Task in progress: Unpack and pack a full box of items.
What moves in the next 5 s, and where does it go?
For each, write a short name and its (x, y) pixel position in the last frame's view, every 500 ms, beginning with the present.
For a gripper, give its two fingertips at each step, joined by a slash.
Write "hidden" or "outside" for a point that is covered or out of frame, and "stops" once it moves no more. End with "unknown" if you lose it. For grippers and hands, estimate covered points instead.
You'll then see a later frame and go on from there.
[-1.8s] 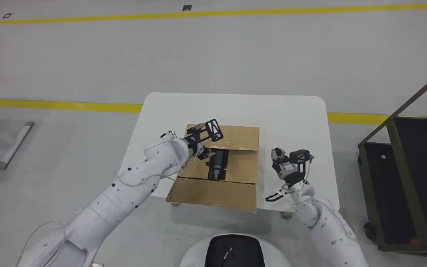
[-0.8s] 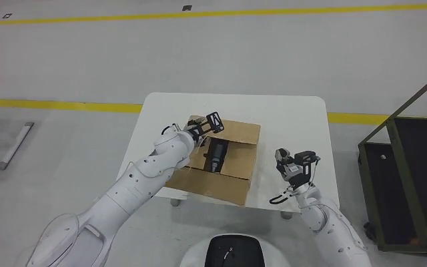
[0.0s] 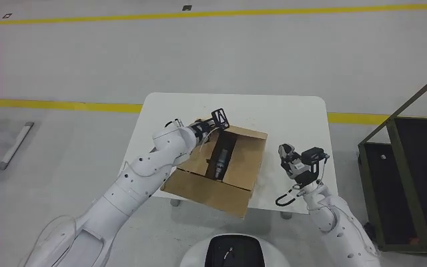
cardboard box: (220, 162) (221, 166) (222, 170) (223, 170) (222, 169) (221, 169) stops
small white bottle: (221, 163) (222, 168) (222, 173) (222, 175) (221, 174) (220, 175) stops
round metal flange: hidden hidden (234, 175) (234, 176) (233, 175) (232, 176) (231, 177) stops
robot's left gripper: (211, 127)/(211, 128) (211, 133)/(211, 133) (211, 134)/(211, 135) (208, 122)/(213, 135) (198, 109)/(215, 144) (194, 110)/(212, 144) (192, 111)/(211, 144) (192, 112)/(211, 145) stops
robot's right gripper: (278, 145)/(279, 145) (269, 152)/(285, 142) (256, 146)/(273, 132) (258, 133)/(258, 132) (252, 128)/(258, 125) (254, 122)/(256, 121) (257, 120)/(257, 120) (258, 121)/(258, 121) (257, 124)/(257, 124) (257, 125)/(257, 125) (257, 119)/(257, 119)

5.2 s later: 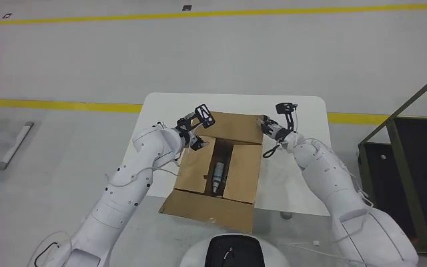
cardboard box: (218, 169) (218, 169) (218, 169) (218, 169) (218, 169) (218, 169) (218, 167) (218, 165) (217, 162) (225, 161) (234, 163)
clear water bottle: hidden hidden hidden hidden hidden hidden hidden hidden hidden (206, 160) (226, 162)
small white bottle: (218, 176) (218, 176) (218, 176) (218, 176) (218, 176) (218, 176) (216, 175) (214, 173) (211, 171) (222, 169) (236, 170)
round metal flange: (230, 178) (230, 178) (230, 178) (230, 178) (230, 178) (230, 178) hidden hidden hidden (231, 173) (245, 176)
robot's left gripper: (189, 114)/(209, 146) (189, 114)/(209, 146) (189, 114)/(209, 146) (189, 114)/(209, 146) (204, 141)/(223, 171) (206, 143)/(225, 172) (195, 143)/(218, 170) (191, 143)/(213, 169) (199, 146)/(205, 153) (203, 137)/(203, 138) (195, 127)/(196, 127)
robot's right gripper: (256, 120)/(256, 120) (251, 115)/(268, 113) (265, 119)/(289, 111) (305, 136)/(305, 136) (301, 145)/(301, 145) (290, 148)/(290, 148) (288, 151)/(288, 151) (287, 151)/(287, 150) (286, 151)/(286, 151) (286, 151)/(286, 151) (292, 147)/(292, 147)

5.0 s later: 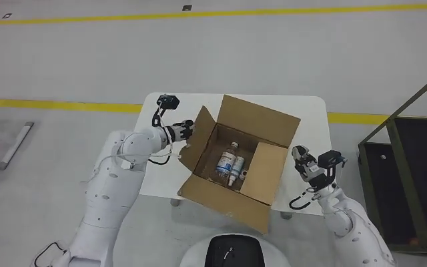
cardboard box: (234, 163) (229, 160) (226, 158) (223, 158) (223, 158) (222, 158) (217, 155) (215, 154) (218, 154) (223, 155) (227, 156)
clear water bottle: (226, 162) (219, 161) (214, 161) (212, 161) (212, 161) (211, 160) (206, 158) (201, 156) (204, 157) (210, 158) (215, 160)
small white bottle: (236, 170) (230, 168) (226, 167) (223, 167) (223, 167) (223, 166) (219, 164) (217, 163) (220, 163) (223, 164) (226, 164)
round metal flange: (245, 176) (239, 173) (236, 171) (234, 170) (234, 170) (234, 170) hidden hidden hidden hidden (236, 168)
robot's left gripper: (195, 127)/(196, 127) (184, 127)/(184, 126) (173, 131)/(183, 130) (150, 134)/(182, 141) (155, 141)/(186, 147) (157, 142)/(187, 147) (168, 129)/(198, 136) (165, 129)/(196, 139) (151, 129)/(183, 138) (175, 140)/(180, 141) (181, 140)/(181, 140)
robot's right gripper: (292, 147)/(292, 147) (289, 149)/(289, 149) (277, 151)/(277, 151) (271, 149)/(271, 148) (268, 150)/(268, 149) (266, 151)/(267, 151) (258, 147)/(258, 147) (259, 142)/(259, 142) (262, 149)/(262, 149) (265, 155)/(265, 155) (268, 153)/(269, 153)

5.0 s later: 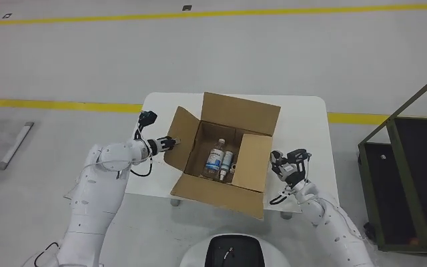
clear water bottle: (215, 160) (213, 161) (211, 162) (208, 163) (206, 163) (203, 163) (203, 164) (203, 164) (203, 164) (202, 165) (206, 167)
robot's left gripper: (181, 140)/(181, 140) (175, 146)/(175, 146) (168, 151)/(175, 148) (156, 132)/(185, 134) (202, 133)/(225, 150) (214, 140)/(235, 160) (228, 152)/(251, 165) (230, 162)/(252, 161) (228, 163)/(250, 162) (233, 166)/(251, 159) (240, 163)/(254, 153)
robot's right gripper: (268, 153)/(269, 153) (270, 149)/(270, 149) (270, 148)/(271, 148) (273, 146)/(273, 146) (280, 149)/(280, 149) (282, 151)/(282, 151) (284, 153)/(284, 153) (285, 156)/(285, 155) (276, 161)/(276, 161) (262, 164)/(262, 164) (260, 163)/(261, 163)

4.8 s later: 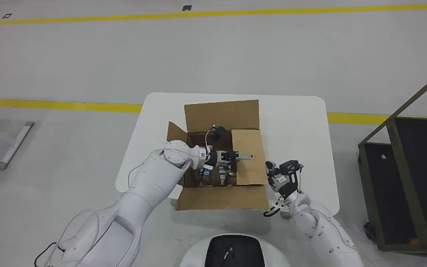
robot's left gripper: (237, 165)/(253, 156) (242, 160)/(254, 151) (257, 158)/(272, 152) (270, 155)/(288, 151) (273, 151)/(290, 146) (274, 150)/(290, 144) (275, 153)/(290, 147) (272, 148)/(286, 142) (255, 140)/(268, 135) (245, 137)/(257, 132) (242, 137)/(252, 131)
robot's right gripper: (261, 164)/(261, 164) (261, 161)/(261, 161) (279, 161)/(279, 161) (287, 167)/(298, 164) (276, 183)/(288, 175) (268, 185)/(279, 177) (266, 178)/(272, 174) (271, 173)/(271, 173) (270, 172)/(270, 172) (274, 171)/(274, 171) (276, 173)/(276, 173)

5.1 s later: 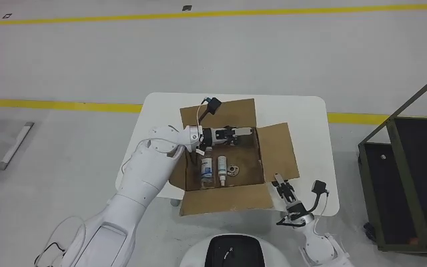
round metal flange: (233, 170) (231, 171) (230, 171) (231, 170) (232, 169) (234, 167) (235, 166) stops
robot's left gripper: (241, 136)/(251, 131) (238, 138)/(249, 132) (231, 140)/(244, 136) (213, 141)/(235, 140) (210, 142)/(235, 142) (210, 142)/(235, 142) (210, 142)/(235, 142) (210, 142)/(235, 142) (209, 142)/(234, 142) (194, 152)/(226, 153) (192, 152)/(225, 155)
robot's right gripper: (274, 173)/(274, 173) (272, 175)/(272, 175) (303, 165)/(316, 165) (296, 151)/(319, 143) (303, 145)/(304, 145) stops

